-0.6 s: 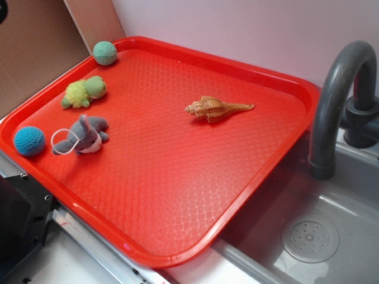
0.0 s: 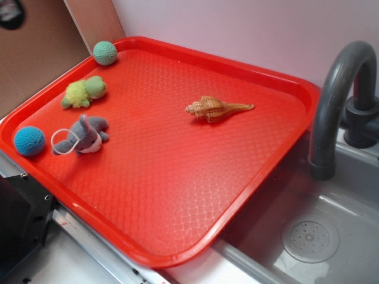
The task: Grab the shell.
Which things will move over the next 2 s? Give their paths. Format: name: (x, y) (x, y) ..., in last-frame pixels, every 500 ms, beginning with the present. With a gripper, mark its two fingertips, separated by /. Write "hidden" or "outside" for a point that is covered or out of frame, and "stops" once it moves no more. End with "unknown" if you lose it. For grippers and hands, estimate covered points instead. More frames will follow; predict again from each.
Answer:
robot's right gripper: outside/(23, 23) (113, 26)/(122, 46) (180, 63)/(185, 86) (216, 91)/(220, 119) (221, 109)/(226, 138)

